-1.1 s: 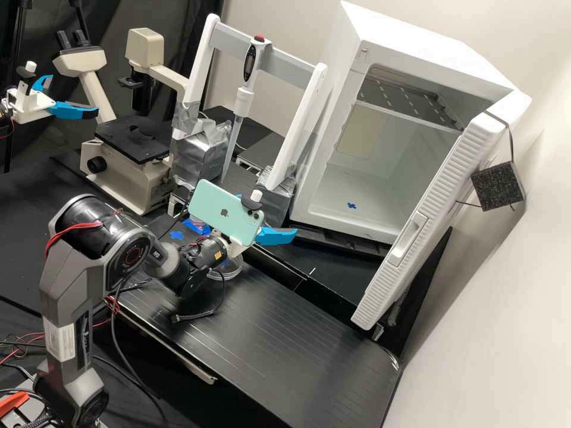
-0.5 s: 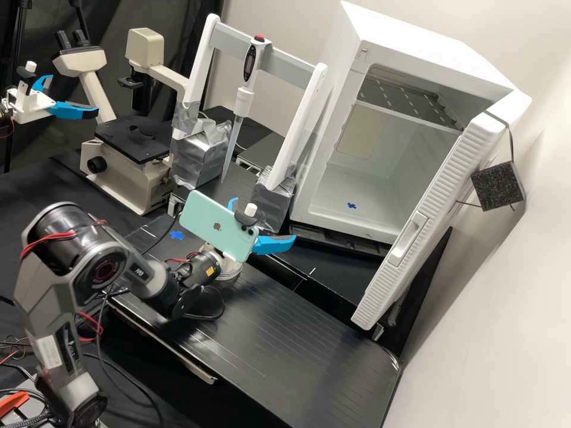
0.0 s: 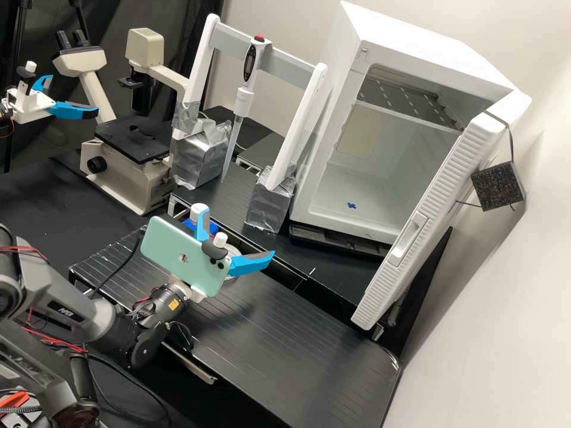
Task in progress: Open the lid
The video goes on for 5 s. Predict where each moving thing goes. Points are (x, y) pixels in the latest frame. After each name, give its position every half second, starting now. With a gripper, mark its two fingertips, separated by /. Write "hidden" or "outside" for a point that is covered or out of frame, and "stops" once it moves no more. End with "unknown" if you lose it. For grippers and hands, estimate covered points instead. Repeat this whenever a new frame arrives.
clear petri dish lid: (219, 259) (219, 259) (219, 259) (219, 259) (219, 259) (219, 259) (220, 256) (221, 252) (222, 249) (241, 259) (273, 278)
robot's right gripper: (269, 252)/(222, 220) (263, 262)/(217, 230) (255, 263)/(208, 233) (250, 266)/(203, 238) (250, 268)/(202, 242) (247, 263)/(210, 243) (249, 264)/(212, 243) (249, 264)/(213, 242) (249, 257)/(212, 236) (276, 272)/(241, 243) (303, 296)/(272, 263)

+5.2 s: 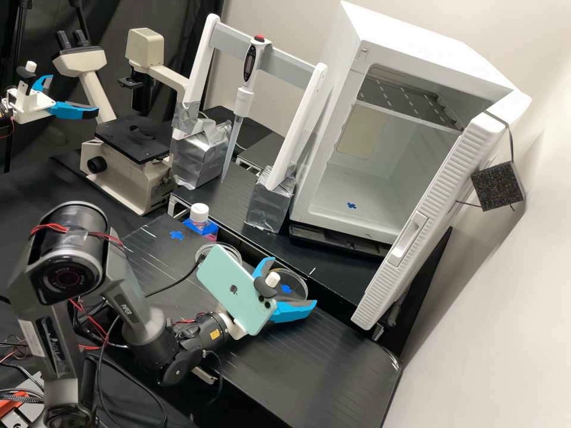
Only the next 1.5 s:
robot's right gripper: (312, 303)/(281, 270) (318, 317)/(280, 275) (317, 316)/(278, 275) (296, 280)/(254, 238)

